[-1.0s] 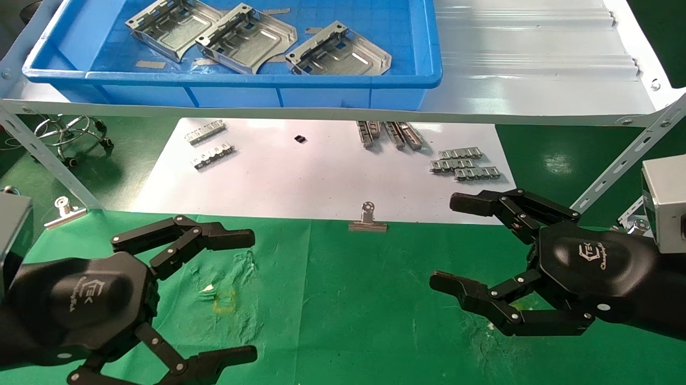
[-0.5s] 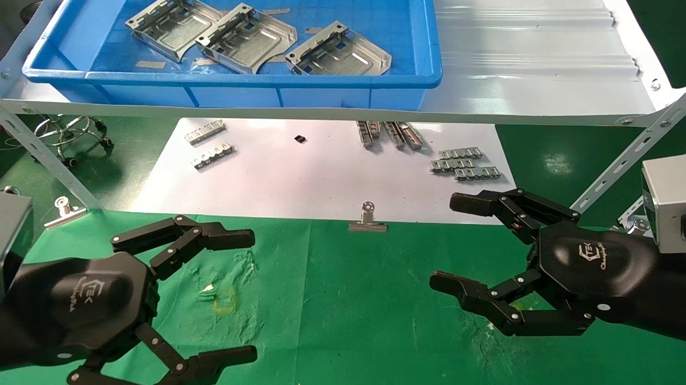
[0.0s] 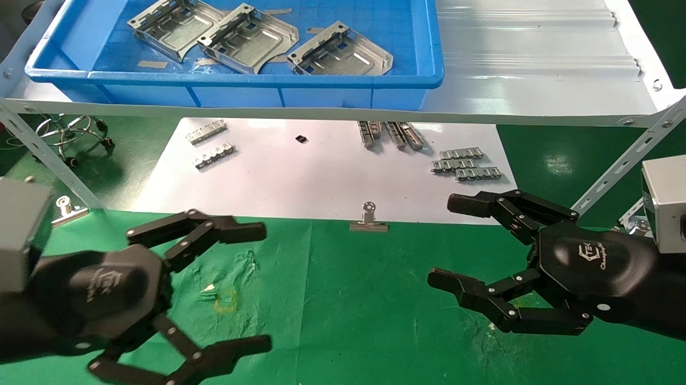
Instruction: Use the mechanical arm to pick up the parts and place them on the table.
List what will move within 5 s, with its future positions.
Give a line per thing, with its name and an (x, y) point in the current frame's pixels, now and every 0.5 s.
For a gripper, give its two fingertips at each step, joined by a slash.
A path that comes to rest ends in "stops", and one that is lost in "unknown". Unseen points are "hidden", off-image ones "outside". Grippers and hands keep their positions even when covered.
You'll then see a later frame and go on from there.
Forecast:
silver metal bracket plate: (339, 53) (339, 53) (339, 53) (339, 53) (339, 53) (339, 53) (338, 54) (333, 49) (318, 25) (301, 58) (259, 183)
robot's left gripper: (255, 329)/(253, 240) (309, 188)/(286, 125) (323, 73)/(292, 32) (332, 46)/(301, 10) (327, 45)/(297, 11) (334, 54)/(313, 29) (331, 52)/(322, 41) (325, 42)/(320, 36) (313, 2)/outside (309, 17)/(307, 7) (274, 139)/(274, 129)
robot's right gripper: (406, 275)/(422, 202) (401, 263)/(414, 208) (397, 245)/(403, 220) (398, 235)/(399, 229) stops

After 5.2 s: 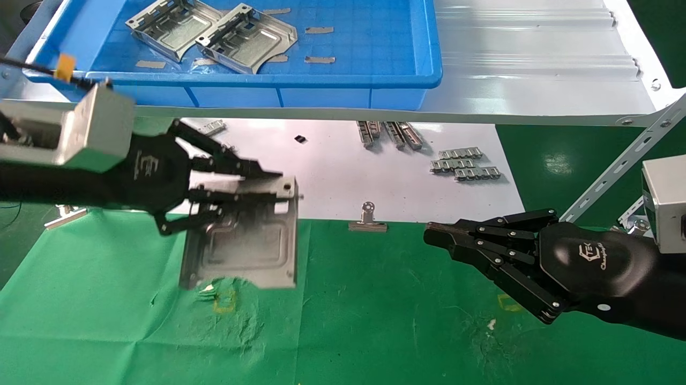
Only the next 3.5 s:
silver metal bracket plate: (243, 232) (216, 297) (220, 306) stops
robot's left gripper: (259, 193)/(259, 183) (229, 277)/(231, 269) (235, 286)/(236, 279) (231, 288)/(232, 279) (224, 292)/(227, 272) (236, 313)/(238, 267) (247, 324)/(247, 260) (249, 334)/(248, 259)
robot's right gripper: (398, 234)/(399, 230) (398, 234)/(399, 230) (398, 234)/(399, 230) (398, 234)/(399, 230) (398, 234)/(399, 230) (398, 234)/(399, 229) (397, 244)/(403, 221) (400, 262)/(413, 208)

